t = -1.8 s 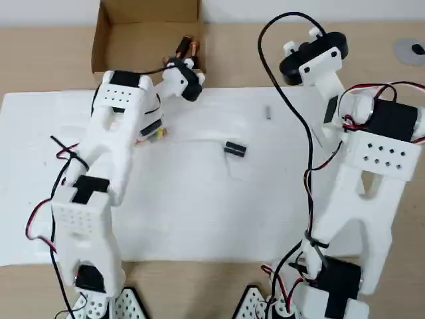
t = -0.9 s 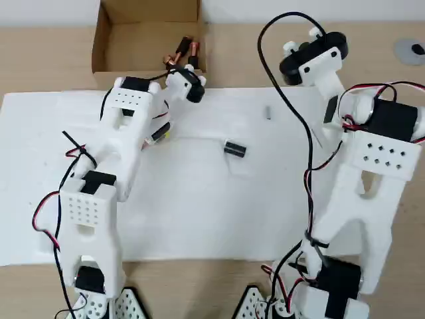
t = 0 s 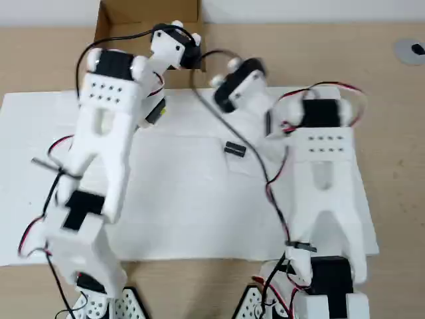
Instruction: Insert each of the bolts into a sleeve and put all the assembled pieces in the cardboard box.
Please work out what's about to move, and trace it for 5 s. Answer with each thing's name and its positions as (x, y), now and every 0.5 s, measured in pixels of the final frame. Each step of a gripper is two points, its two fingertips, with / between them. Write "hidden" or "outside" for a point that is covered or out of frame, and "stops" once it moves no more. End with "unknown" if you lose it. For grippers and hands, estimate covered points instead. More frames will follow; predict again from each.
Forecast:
copper bolt: hidden hidden (55, 147) (50, 160) (49, 161) (43, 156) (42, 144) (99, 139) (137, 149) (148, 155) (141, 158)
black sleeve: (235, 149) hidden hidden hidden hidden hidden (225, 122) (178, 171) (161, 190) (166, 186) (166, 184)
left gripper: (147, 118)/(155, 121) (86, 135)/(98, 133) (51, 151)/(63, 145) (46, 163)/(58, 154) (41, 164)/(54, 155) (28, 156)/(44, 146) (23, 144)/(40, 132) (83, 137)/(101, 130) (122, 144)/(142, 141) (134, 148)/(154, 146) (124, 154)/(146, 150)
right gripper: (272, 158)/(282, 150) (246, 154)/(262, 144) (233, 154)/(249, 140) (232, 156)/(243, 141) (233, 146)/(241, 137) (233, 131)/(243, 122) (223, 126)/(236, 117) (170, 175)/(184, 163) (153, 195)/(165, 180) (157, 192)/(170, 176) (158, 190)/(170, 174)

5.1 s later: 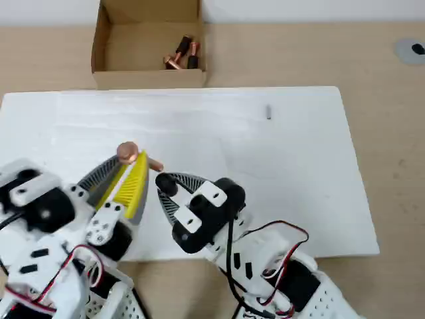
copper bolt: (140, 158) (139, 165) (146, 167) (153, 170) (148, 166) (152, 164) (156, 166) (161, 173) (166, 179) (177, 168) (192, 107)
black sleeve: (166, 184) (167, 185) (167, 186) (168, 186) (167, 185) (169, 185) (169, 185) (170, 185) (171, 185) (179, 171) (193, 112)
left gripper: (122, 155)/(144, 151) (122, 159)/(143, 156) (128, 160)/(150, 159) (135, 162)/(157, 161) (131, 158)/(151, 156) (136, 156)/(155, 155) (141, 158)/(161, 157) (145, 165)/(168, 167) (147, 174)/(172, 178) (134, 182)/(159, 187) (106, 174)/(126, 179)
right gripper: (158, 190)/(170, 173) (158, 191)/(171, 175) (159, 191)/(171, 175) (159, 191)/(171, 175) (158, 191)/(171, 175) (160, 191)/(172, 175) (161, 191)/(173, 175) (161, 191)/(174, 175) (163, 191)/(175, 174) (170, 176)/(184, 158) (182, 104)/(199, 91)

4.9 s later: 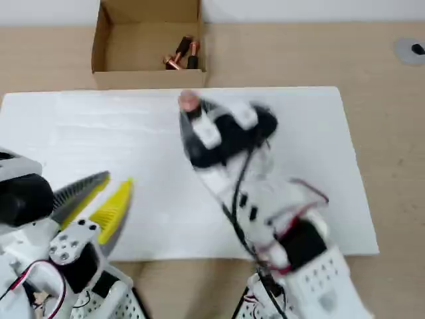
copper bolt: (192, 107) hidden hidden hidden (166, 60) (167, 60) (169, 61) stops
black sleeve: (193, 112) hidden hidden hidden hidden hidden hidden (173, 64) stops
copper bolt with black sleeve: (175, 65) (175, 65) (175, 65) hidden (167, 69) stops
left gripper: (108, 173)/(131, 179) (95, 178)/(103, 181) (100, 182)/(105, 185) (108, 184)/(114, 186) (109, 187)/(115, 188) (109, 188)/(115, 189) (110, 188)/(116, 189) (111, 187)/(117, 189) (117, 185)/(123, 187) (123, 183)/(128, 184) (128, 180)/(133, 182)
right gripper: (182, 116)/(201, 101) (183, 55)/(195, 49) (178, 47)/(189, 43) (175, 60)/(185, 56) (169, 64)/(186, 57) (178, 76)/(196, 68) (196, 93)/(212, 86) (214, 110)/(227, 104) (215, 138)/(225, 133) (216, 165)/(224, 161) (217, 188)/(222, 184)

